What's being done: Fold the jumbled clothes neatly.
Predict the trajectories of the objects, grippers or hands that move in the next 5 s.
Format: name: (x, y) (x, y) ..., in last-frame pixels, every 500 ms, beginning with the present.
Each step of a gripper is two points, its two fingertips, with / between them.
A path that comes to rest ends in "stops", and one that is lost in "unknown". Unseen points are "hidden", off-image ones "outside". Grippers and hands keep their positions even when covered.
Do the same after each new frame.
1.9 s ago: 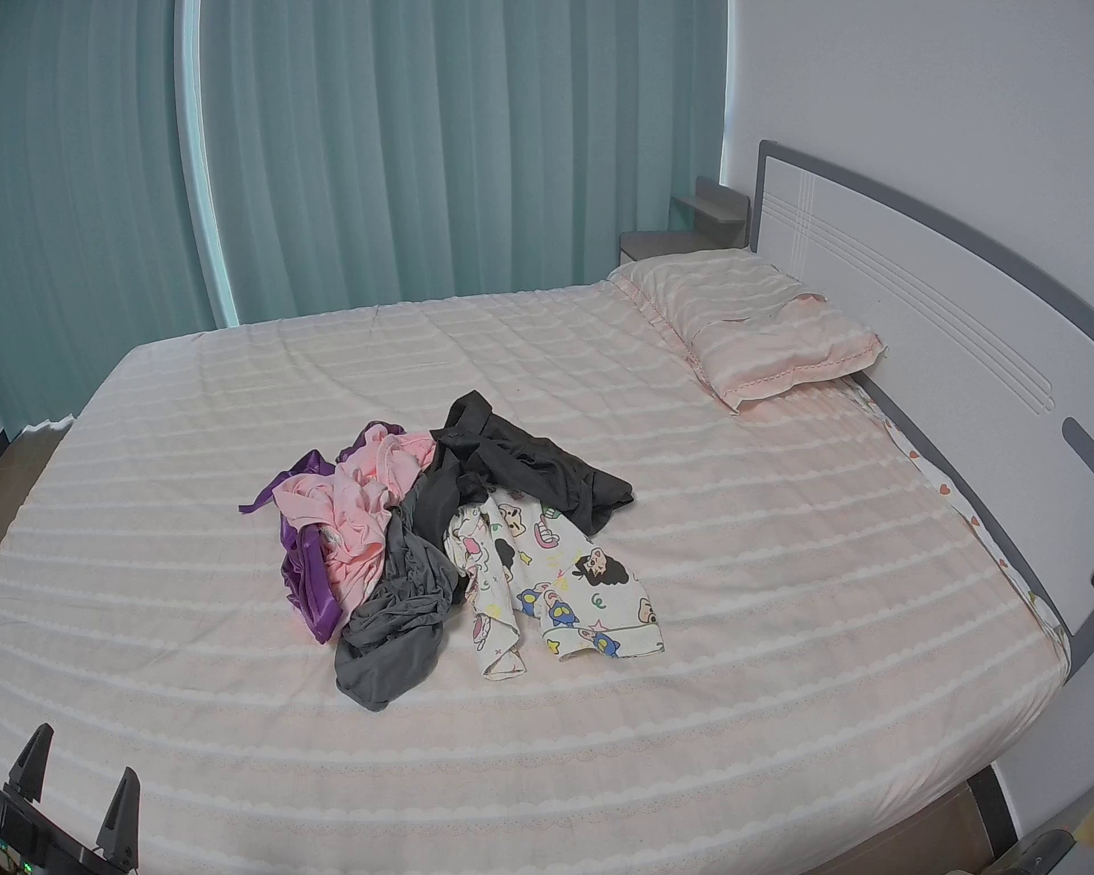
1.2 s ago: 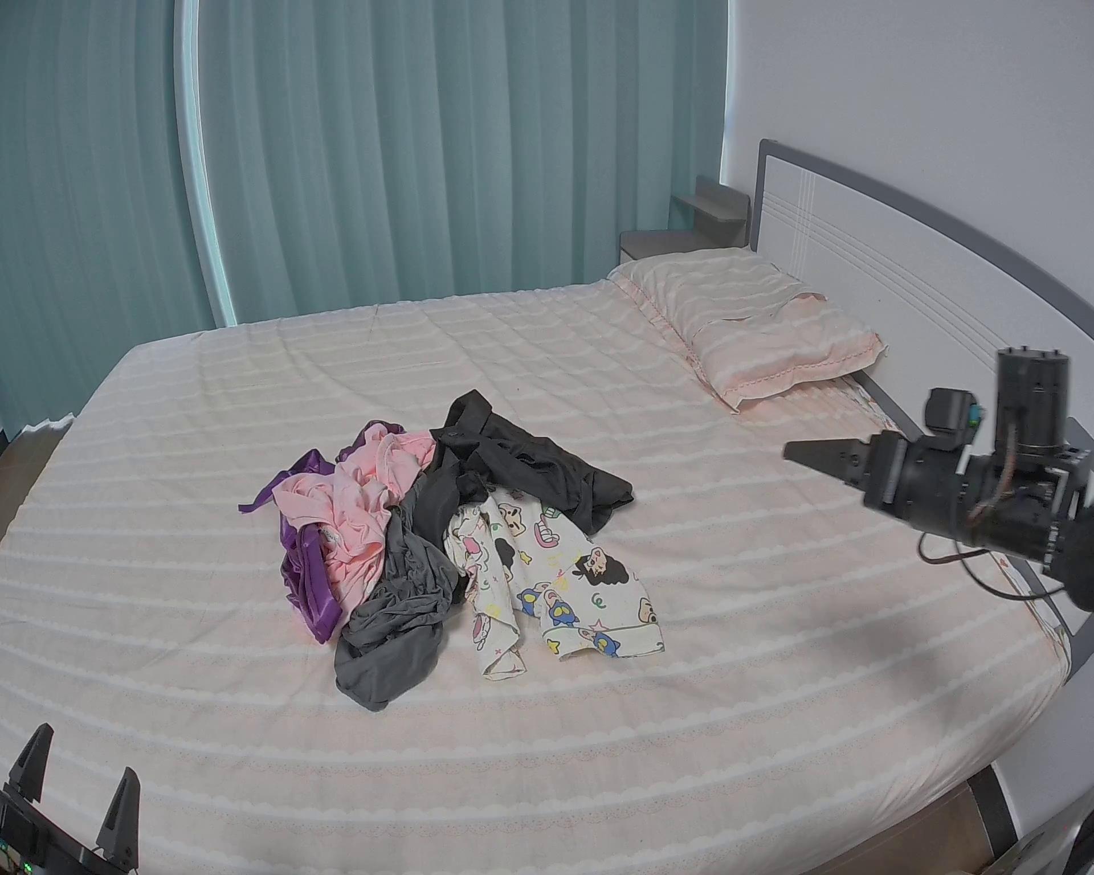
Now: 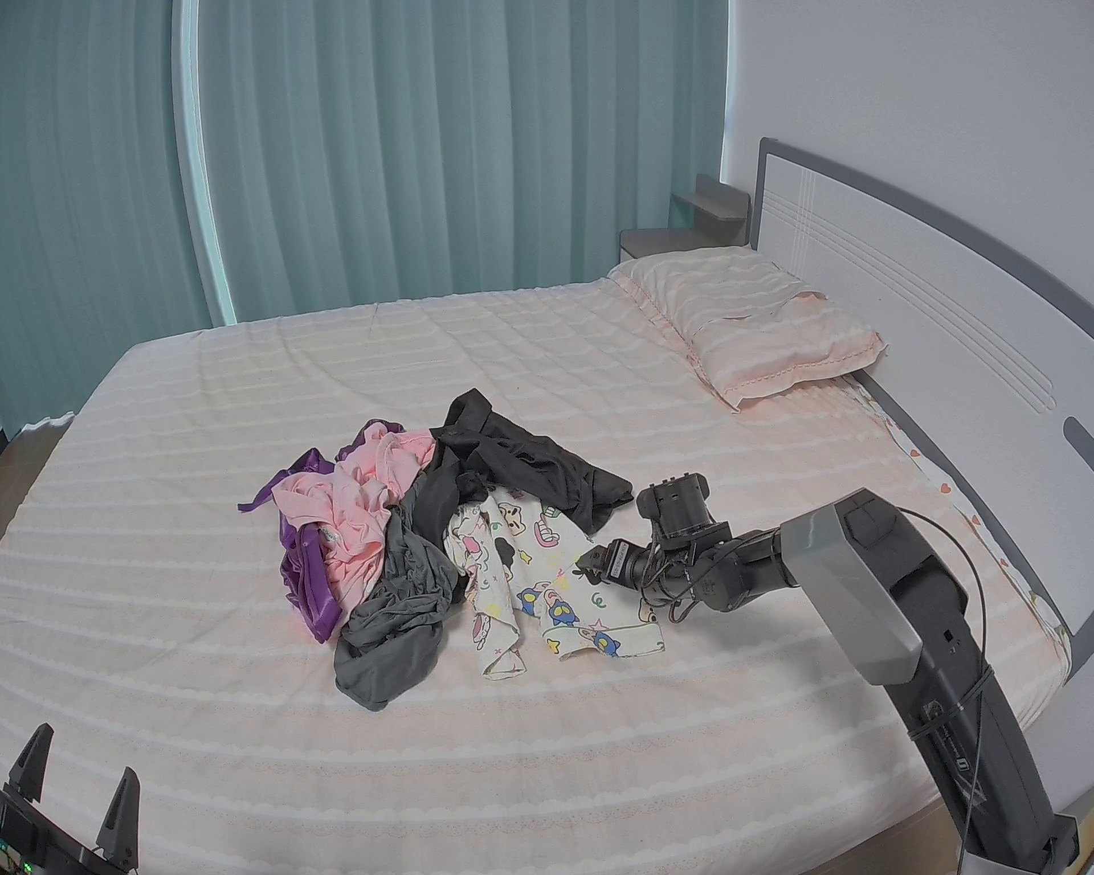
white cartoon-print pajama shirt: (544, 578) (544, 578) (544, 578) (540, 576) (544, 584) (566, 598) (602, 600) (638, 603) (673, 605) (692, 576) (675, 574)
robot's left gripper: (51, 728)/(129, 770) (51, 728)/(129, 770) (51, 728)/(129, 770) (51, 728)/(129, 770) (51, 728)/(129, 770) (51, 728)/(129, 770) (53, 727)/(132, 772) (67, 637)/(125, 706) (269, 576)/(344, 630) (466, 641)/(558, 675) (500, 711)/(589, 736)
robot's right gripper: (587, 567)/(646, 591) (579, 610)/(639, 629) (580, 599)/(621, 613) (601, 590)/(603, 591) (615, 624)/(617, 625) (655, 642)/(657, 642) (706, 608)/(708, 608) (767, 510)/(767, 511) (791, 418)/(791, 420) (768, 318)/(767, 320) (730, 320)/(730, 322)

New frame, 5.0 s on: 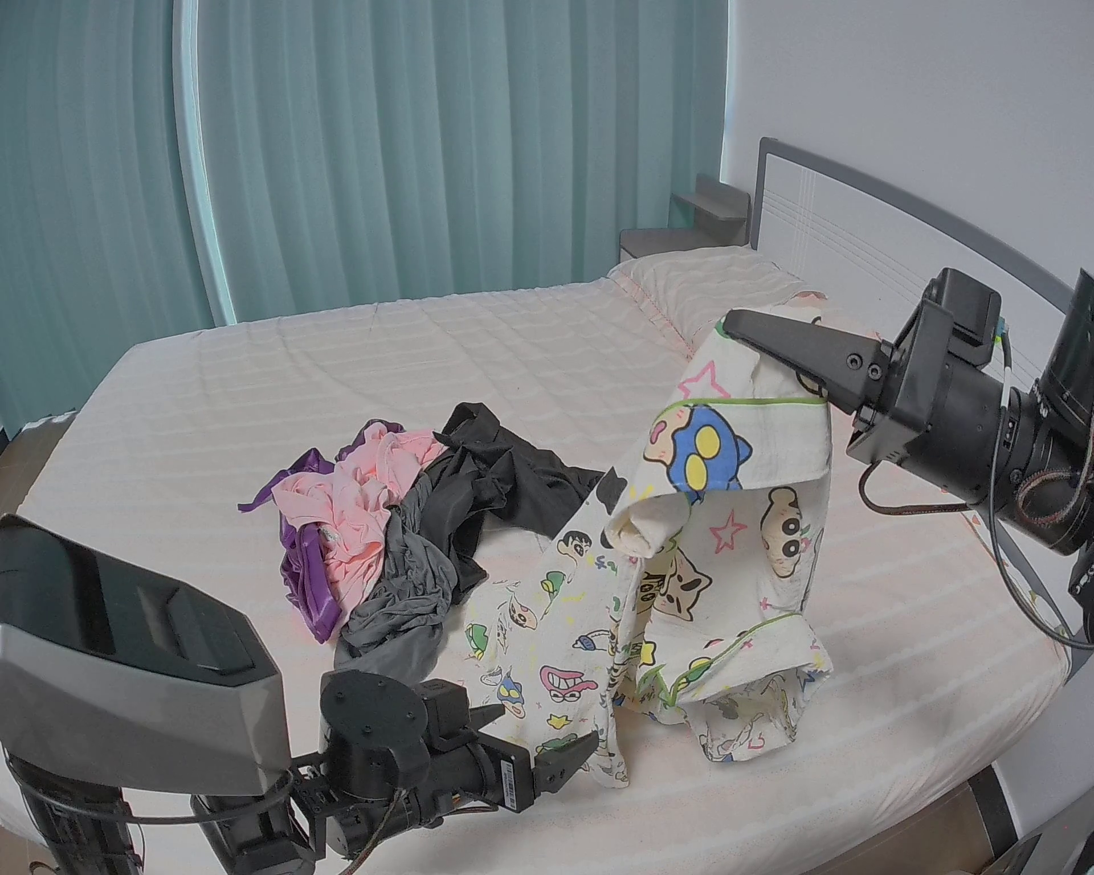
white cartoon-print pajama shirt: (675, 574) (663, 579) (651, 595) (646, 591) (651, 561) (665, 564) (659, 557) (642, 542) (624, 528) (622, 592) (623, 649)
robot's left gripper: (500, 711)/(589, 736) (510, 719)/(597, 734) (526, 726)/(610, 731) (539, 716)/(623, 716) (543, 706)/(626, 703) (568, 725)/(572, 725) (478, 709)/(482, 709) (398, 539)/(402, 537) (349, 431)/(353, 428) (381, 551)/(384, 548) (437, 591)/(440, 588)
robot's right gripper: (730, 320)/(730, 322) (709, 343)/(710, 345) (680, 372)/(681, 374) (673, 353)/(674, 356) (693, 296)/(693, 299) (721, 289)/(721, 293) (789, 375)/(789, 377) (824, 331)/(825, 334) (855, 278)/(856, 281) (793, 449)/(793, 451) (748, 518)/(749, 519)

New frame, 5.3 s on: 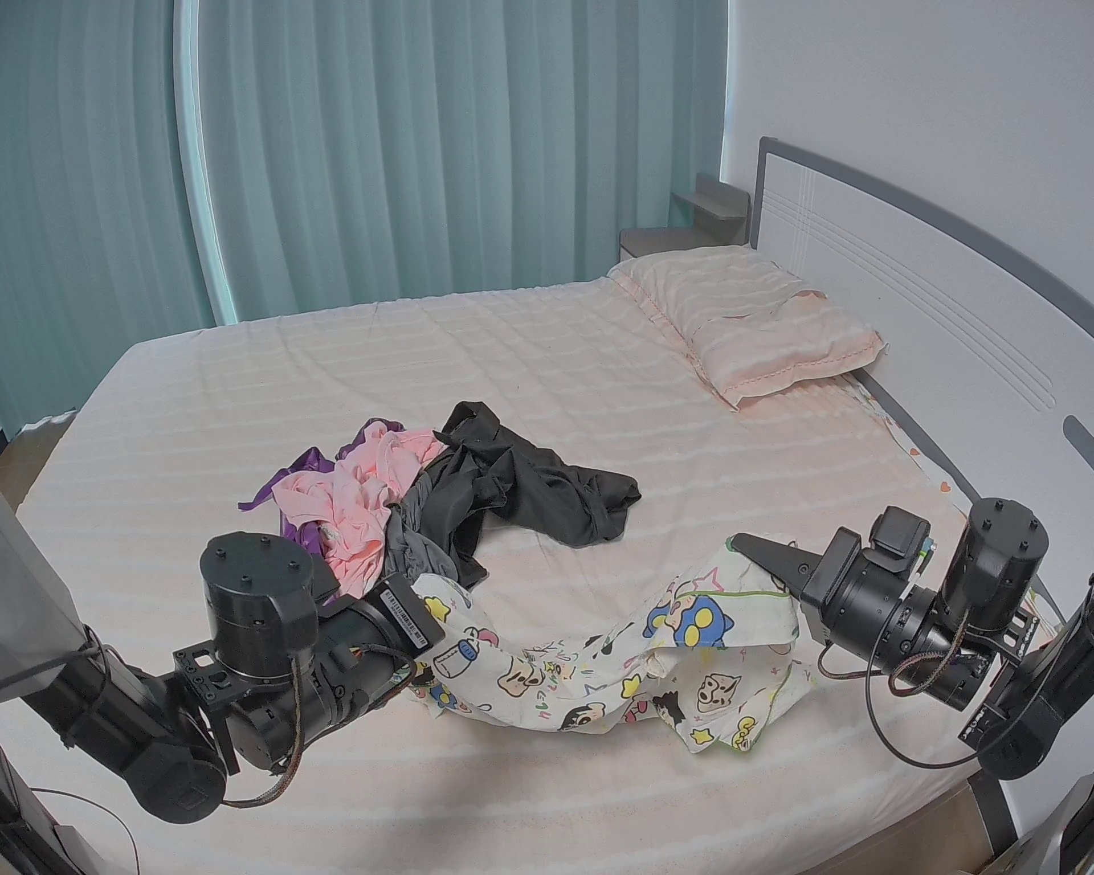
white cartoon-print pajama shirt: (621, 660) (616, 644) (614, 636) (617, 635) (624, 637) (635, 649) (641, 649) (644, 649) (645, 645) (648, 631) (652, 627)
robot's left gripper: (439, 594)/(442, 592) (434, 597)/(437, 595) (424, 596)/(427, 593) (422, 590)/(425, 587) (430, 593)/(434, 590) (431, 593)/(435, 591) (432, 594)/(436, 592) (432, 594)/(436, 592) (422, 585)/(425, 583) (388, 578)/(391, 576) (310, 563)/(313, 561)
robot's right gripper: (738, 541)/(739, 542) (748, 528)/(749, 529) (750, 526)/(751, 527) (755, 519)/(756, 521) (757, 519)/(758, 521) (755, 520)/(756, 522) (755, 520)/(756, 521) (756, 517)/(757, 519) (763, 510)/(764, 512) (816, 470)/(816, 472) (948, 417)/(946, 418)

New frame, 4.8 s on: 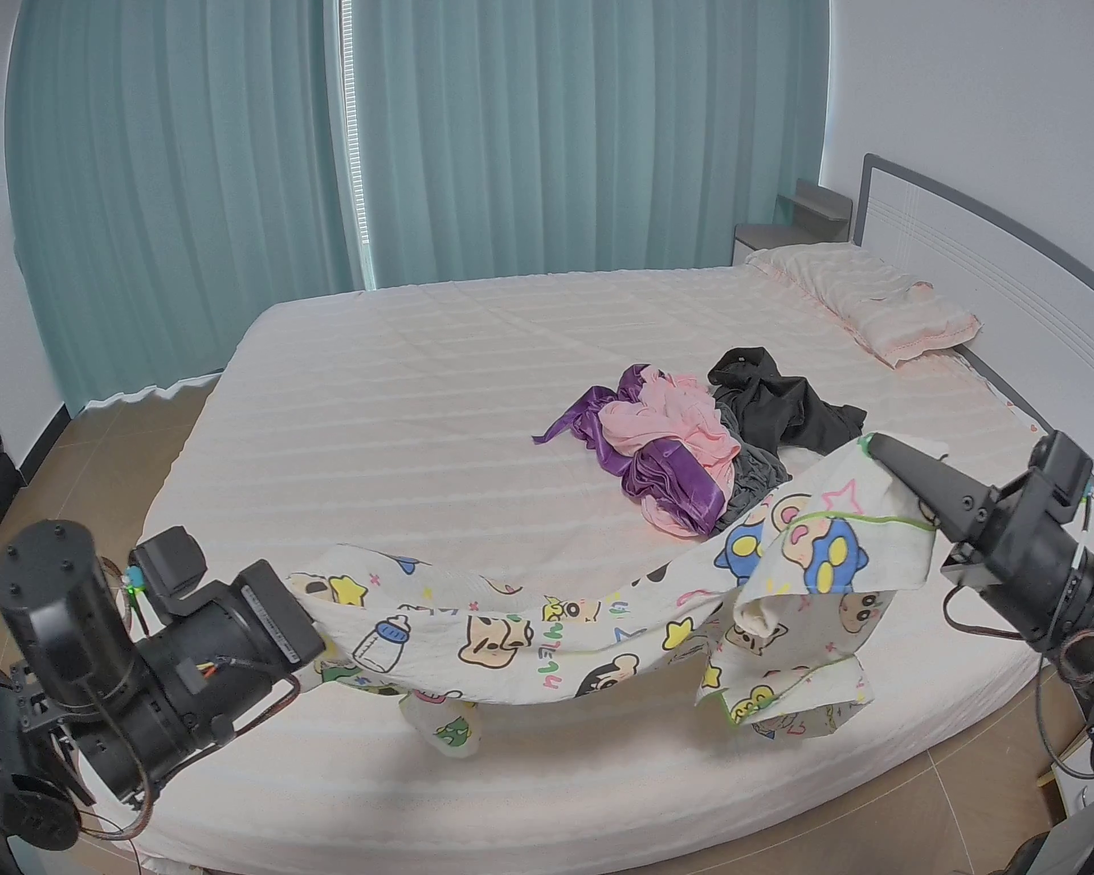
white cartoon-print pajama shirt: (651, 617) (653, 643) (654, 631) (654, 619) (655, 607) (612, 624) (589, 634) (580, 640) (572, 644) (566, 645) (555, 649)
robot's left gripper: (344, 559)/(348, 557) (252, 541)/(254, 540) (225, 553)/(227, 551) (209, 545)/(210, 544) (194, 542)/(194, 540) (314, 565)/(317, 563) (331, 598)/(334, 595) (335, 567)/(338, 564) (362, 552)/(364, 549) (344, 546)/(347, 544) (364, 527)/(367, 525)
robot's right gripper: (893, 437)/(892, 438) (1022, 353)/(1019, 354) (1014, 334)/(1012, 336) (993, 284)/(991, 286) (1073, 251)/(1070, 254) (825, 344)/(825, 347) (748, 360)/(749, 362) (718, 363)/(719, 365) (700, 386)/(701, 388) (687, 404)/(689, 406) (671, 419)/(673, 421)

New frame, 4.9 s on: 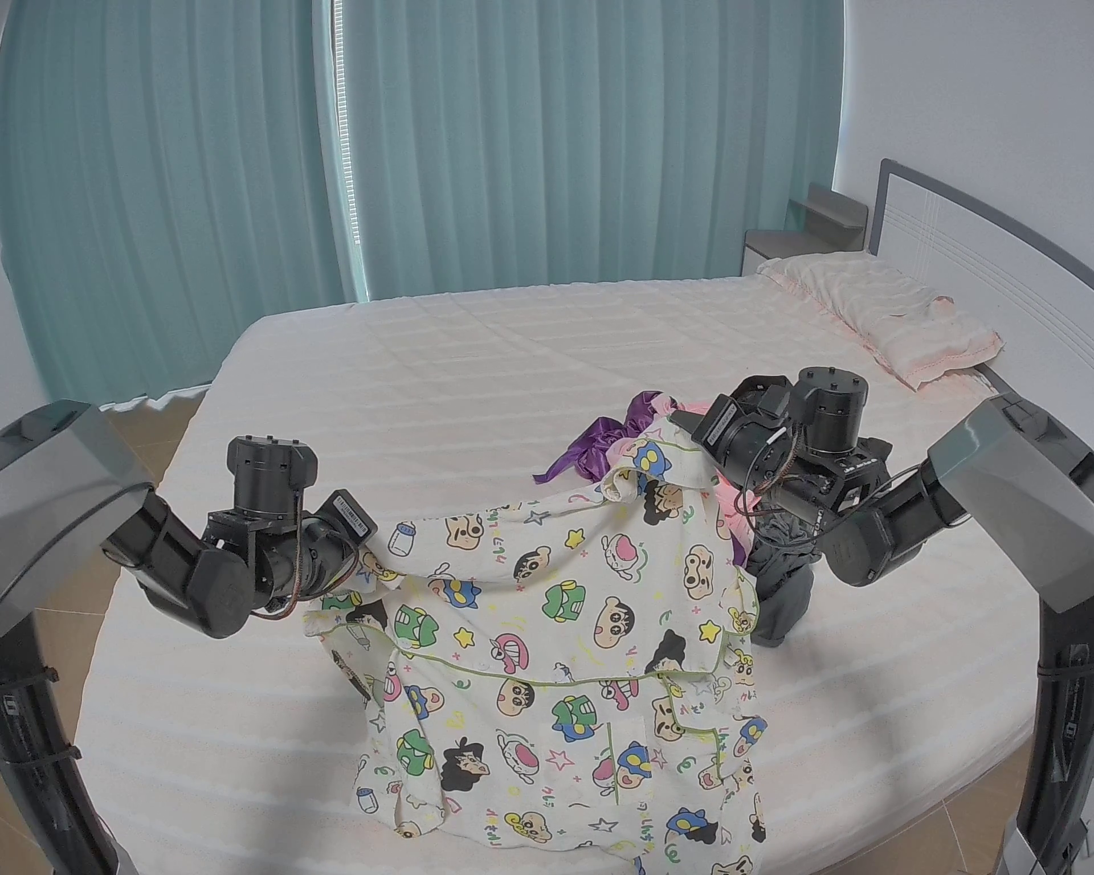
white cartoon-print pajama shirt: (557, 648) (544, 654) (532, 649) (532, 653) (533, 654) (533, 660) (533, 660) (533, 648) (533, 635) (533, 623) (533, 620)
robot's left gripper: (361, 532)/(363, 530) (340, 533)/(342, 531) (314, 532)/(316, 530) (290, 545)/(324, 504) (256, 530)/(296, 478) (275, 581)/(317, 530) (284, 636)/(328, 580) (294, 677)/(340, 618) (305, 698)/(362, 649) (329, 698)/(401, 677) (344, 709)/(417, 696)
robot's right gripper: (674, 417)/(676, 418) (652, 452)/(653, 453) (631, 449)/(633, 450) (608, 433)/(651, 470) (654, 412)/(697, 458) (686, 454)/(735, 499) (727, 502)/(780, 547) (743, 552)/(789, 598) (757, 582)/(788, 627) (761, 596)/(789, 641) (762, 595)/(789, 641)

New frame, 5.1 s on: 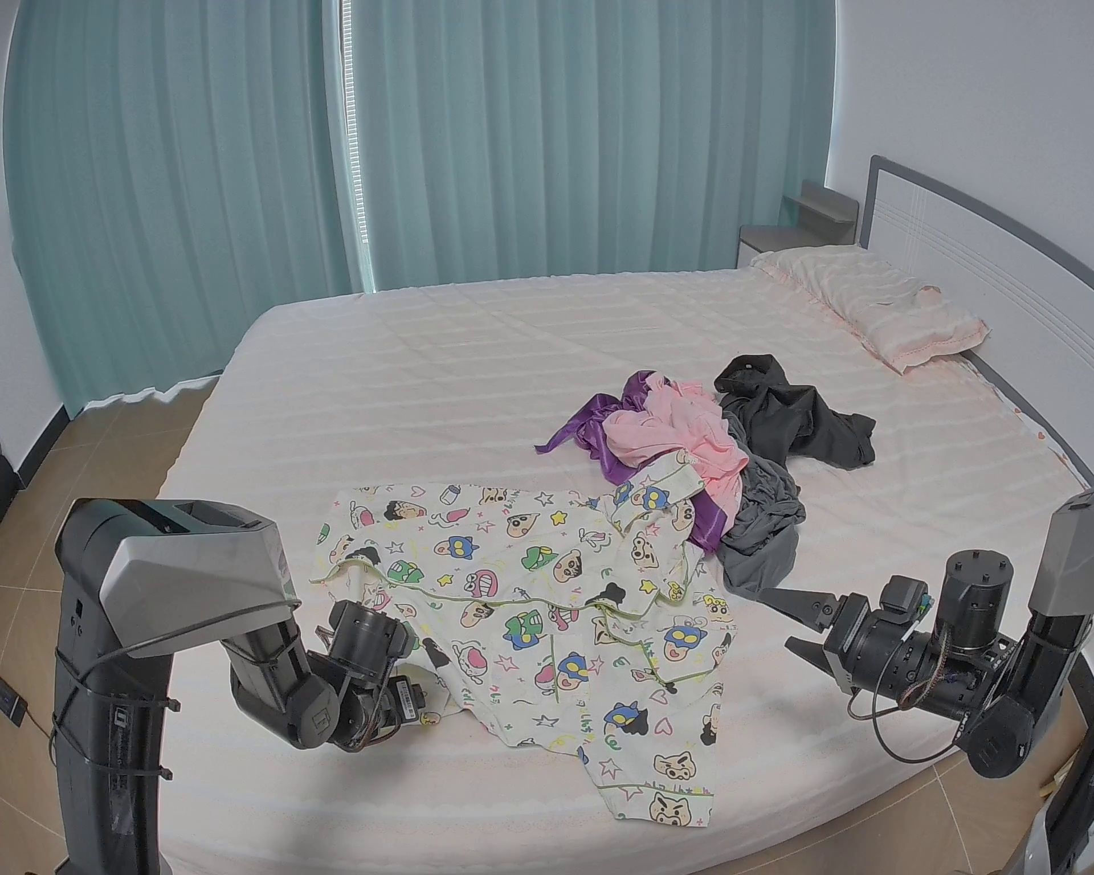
white cartoon-print pajama shirt: (533, 620) (532, 620) (518, 629) (479, 665) (465, 677) (464, 679) (463, 680) (486, 683) (524, 688) (534, 716) (535, 723)
robot's left gripper: (352, 706)/(411, 695) (349, 707)/(353, 706) (276, 736)/(279, 735) (224, 776)/(227, 776) (208, 792)/(223, 790) (211, 774)/(272, 752) (219, 765)/(271, 733) (212, 762)/(262, 728) (213, 760)/(262, 723) (224, 750)/(272, 712) (257, 616)/(307, 572)
robot's right gripper: (763, 594)/(789, 641) (764, 601)/(791, 646) (764, 605)/(792, 650) (763, 609)/(792, 654) (763, 610)/(791, 655) (764, 615)/(793, 659) stops

